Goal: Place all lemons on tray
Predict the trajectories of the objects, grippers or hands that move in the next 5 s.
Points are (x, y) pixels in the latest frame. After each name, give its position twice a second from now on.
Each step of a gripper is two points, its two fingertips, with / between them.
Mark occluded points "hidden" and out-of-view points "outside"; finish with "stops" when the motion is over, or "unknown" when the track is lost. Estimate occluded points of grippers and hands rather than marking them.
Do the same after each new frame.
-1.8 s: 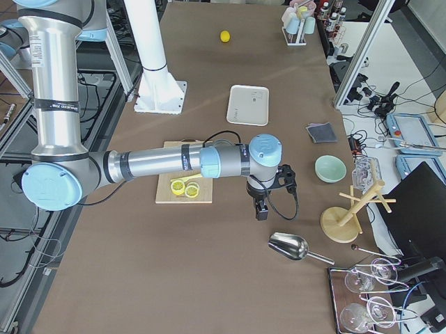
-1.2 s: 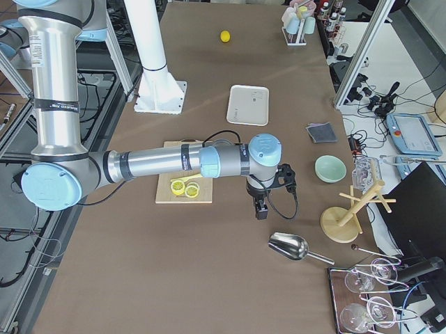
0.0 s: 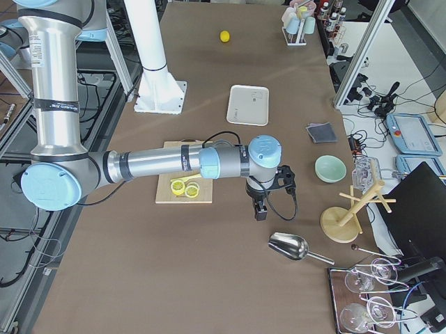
robot's left gripper: outside outside outside outside outside outside outside (249, 2)/(243, 5) (248, 6)/(240, 9) (247, 10)/(239, 12) (245, 14)/(237, 16)
robot's right gripper: (252, 193)/(257, 217) (252, 194)/(257, 217) (253, 192)/(258, 215) (256, 182)/(262, 204) (254, 167)/(262, 189) (253, 166)/(263, 185) (256, 156)/(266, 175) (252, 147)/(259, 165) (240, 152)/(245, 170) (232, 157)/(235, 175) (231, 159)/(234, 176)

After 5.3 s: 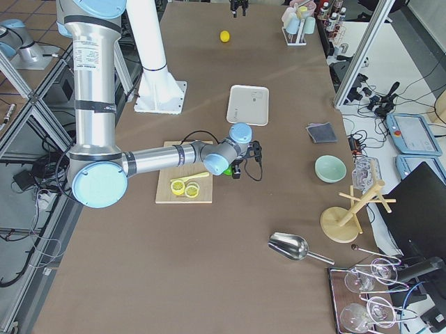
yellow lemon: (224, 36) (224, 36) (224, 36) (224, 36) (224, 36) (224, 36) (224, 36) (226, 37) (235, 40) (245, 47) (251, 63)
green lemon: (229, 169) (229, 168) hidden hidden hidden hidden hidden hidden hidden hidden (251, 106)
robot's left gripper: (244, 16)/(235, 18) (243, 17)/(235, 18) (242, 17)/(234, 19) (239, 22)/(229, 24) (234, 28)/(224, 29) (232, 32)/(222, 33) (231, 35)/(221, 36) (228, 37)/(220, 37) (230, 38)/(225, 37) (250, 48)/(247, 47) (253, 68)/(250, 69)
robot's right gripper: (231, 159)/(234, 176) (230, 159)/(232, 169) (234, 139)/(235, 149) (245, 126)/(245, 136) (254, 113)/(255, 123) (258, 107)/(258, 118) (259, 105)/(259, 115) (257, 101)/(258, 111) (255, 97)/(255, 107) (256, 99)/(256, 108) (255, 103)/(255, 111)

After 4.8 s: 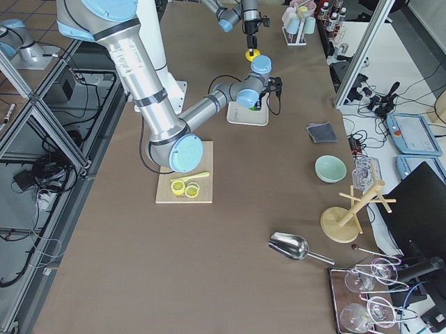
yellow lemon: (252, 55) (249, 73) hidden hidden hidden hidden hidden (247, 92) stops
robot's left gripper: (254, 60)/(251, 60) (252, 76)/(249, 78) (253, 84)/(249, 87) (249, 90)/(246, 93) (249, 90)/(245, 94) (259, 71)/(255, 76) (273, 48)/(269, 54) (270, 26)/(267, 31) outside/(263, 3) outside outside
robot's right gripper: (256, 101)/(256, 110) (254, 104)/(254, 112) (251, 104)/(251, 112) (251, 100)/(252, 113) (260, 90)/(260, 105) (270, 99)/(272, 115) (275, 132)/(281, 150) (274, 148)/(279, 167) (265, 168)/(271, 187) (247, 202)/(257, 223) (235, 204)/(243, 227)

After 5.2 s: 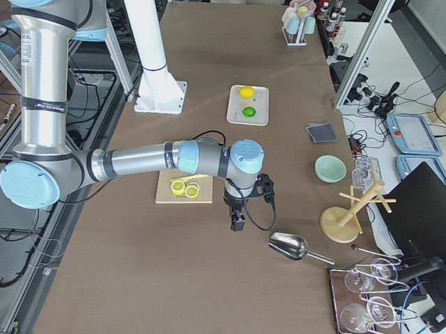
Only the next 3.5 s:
robot's right gripper: (229, 203)/(234, 227) (220, 207)/(223, 232) (221, 206)/(224, 231) (223, 204)/(226, 229) stops

